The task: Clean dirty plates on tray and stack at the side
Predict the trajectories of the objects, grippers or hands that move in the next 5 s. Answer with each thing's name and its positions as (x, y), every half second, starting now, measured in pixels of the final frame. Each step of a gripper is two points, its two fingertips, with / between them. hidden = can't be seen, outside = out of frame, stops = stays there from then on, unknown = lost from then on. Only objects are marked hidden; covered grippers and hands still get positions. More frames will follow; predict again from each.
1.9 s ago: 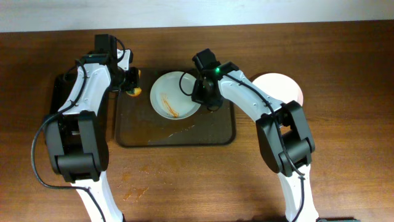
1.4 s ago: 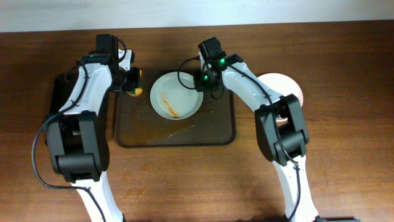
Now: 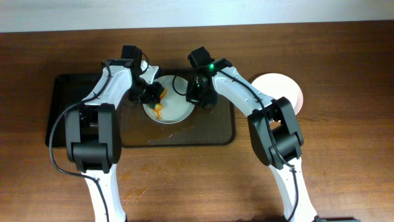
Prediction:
orange and green sponge: (159, 99) (159, 93) (166, 94) (158, 108) (158, 96) (163, 98) (160, 105) (156, 108) (163, 115) (165, 102) (152, 93)
robot's left gripper: (159, 100)/(159, 100) (159, 86)/(159, 86) (168, 102)/(168, 102) (149, 110)/(149, 110) (171, 101)/(171, 101) (150, 116)/(150, 116) (169, 96)/(169, 96) (155, 115)/(155, 115) (165, 112)/(165, 112) (167, 93)/(167, 93) (147, 101)/(147, 101)

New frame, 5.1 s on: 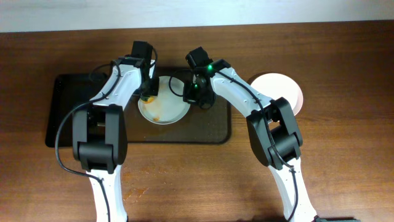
white plate with sauce stains: (164, 100) (164, 100) (165, 101) (181, 103) (200, 91) (227, 86) (258, 86) (281, 88) (273, 97) stops
orange and green sponge: (148, 92) (145, 91) (142, 90) (138, 81) (138, 81) (139, 83) (141, 85) (143, 87) (142, 88) (113, 99) (95, 105)
large dark tray: (171, 105) (172, 105) (172, 106) (183, 109) stops
robot's left gripper: (147, 92)/(147, 92) (160, 116)/(160, 116) (153, 92)/(153, 92) (140, 82)/(140, 82) (141, 80)/(141, 80) (145, 90)/(145, 90) (145, 88)/(145, 88) (145, 87)/(145, 87) (144, 88)/(144, 88) (84, 100)/(85, 99) (75, 100)/(102, 93)
robot's right gripper: (190, 103)/(190, 103) (190, 102)/(190, 102) (190, 103)/(190, 103) (206, 101)/(206, 101) (220, 81)/(221, 81) (223, 78)/(223, 78) (282, 67)/(283, 67) (304, 93)/(305, 93) (253, 90)/(264, 92) (232, 94)/(247, 95) (237, 104)/(250, 104)

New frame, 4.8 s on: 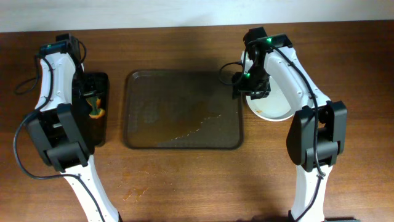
robot's left gripper: (73, 104)/(99, 97) (82, 91)/(110, 85) (84, 88)/(112, 83) (61, 67)/(95, 59) (62, 67)/(96, 59) (62, 67)/(96, 59) (63, 67)/(96, 59) (63, 67)/(96, 59) (63, 67)/(96, 59) (40, 71)/(78, 60) (83, 139)/(117, 134)
robot's right gripper: (234, 97)/(250, 98) (242, 113)/(244, 113) (237, 107)/(237, 107) (233, 71)/(258, 70) (268, 70)/(309, 66) (295, 79)/(339, 71) (275, 131)/(309, 123) (272, 137)/(304, 130) stops

